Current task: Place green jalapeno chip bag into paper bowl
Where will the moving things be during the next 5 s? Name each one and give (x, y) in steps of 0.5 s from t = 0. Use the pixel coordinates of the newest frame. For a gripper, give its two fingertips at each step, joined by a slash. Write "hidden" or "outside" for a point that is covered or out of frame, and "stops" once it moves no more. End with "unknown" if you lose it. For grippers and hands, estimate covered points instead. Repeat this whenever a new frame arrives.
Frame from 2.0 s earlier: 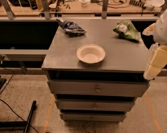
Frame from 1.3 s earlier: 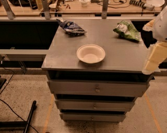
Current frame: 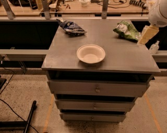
robot gripper with yellow fingers: (139, 44)/(147, 5) (136, 42)/(146, 4) (126, 35)/(138, 6) (119, 30)/(132, 8) (118, 29)/(132, 10) (118, 29)/(133, 11) (118, 28)/(134, 12) (121, 30)/(130, 19) (124, 32)/(129, 24) (122, 31)/(126, 24) (119, 26)/(122, 22)

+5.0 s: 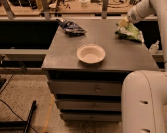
green jalapeno chip bag: (129, 32) (129, 32) (129, 32) (129, 32) (129, 32) (129, 32) (128, 33) (124, 30) (116, 25) (111, 18) (112, 16)
robot gripper with yellow fingers: (119, 26)/(122, 22) (118, 25)/(121, 21) (120, 25)/(125, 21) (119, 31)/(126, 22) (117, 36)/(127, 23) (116, 39)/(126, 25) (117, 39)/(123, 27) (116, 32)/(119, 26) (114, 20)/(115, 16) (111, 13)/(112, 8) (113, 10)/(115, 4)

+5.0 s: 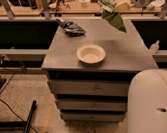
green jalapeno chip bag: (112, 16) (114, 16) (111, 18) (103, 19) (98, 18) (99, 21) (99, 27) (96, 32) (94, 35) (92, 38) (91, 40)
robot gripper with yellow fingers: (113, 10)/(115, 4) (116, 11)/(118, 4) (114, 13)/(115, 6) (108, 15)/(109, 6) (105, 14)/(105, 5) (106, 18)/(105, 8) (106, 24)/(104, 15) (104, 30)/(100, 21) (102, 34)/(97, 26) (100, 37)/(94, 30) (99, 40)/(92, 34)

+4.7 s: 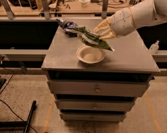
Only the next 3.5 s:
green jalapeno chip bag: (92, 39) (91, 41) (91, 44) (91, 47) (97, 49) (102, 50) stops
white paper bowl: (91, 54) (91, 54) (90, 54) (90, 54) (92, 52) (93, 50) stops
robot gripper with yellow fingers: (99, 38)/(93, 32) (98, 41)/(91, 35) (98, 43)/(90, 38) (98, 48)/(88, 38) (101, 56)/(86, 28) (105, 61)/(88, 19) (114, 63)/(103, 20) (122, 65)/(116, 22)

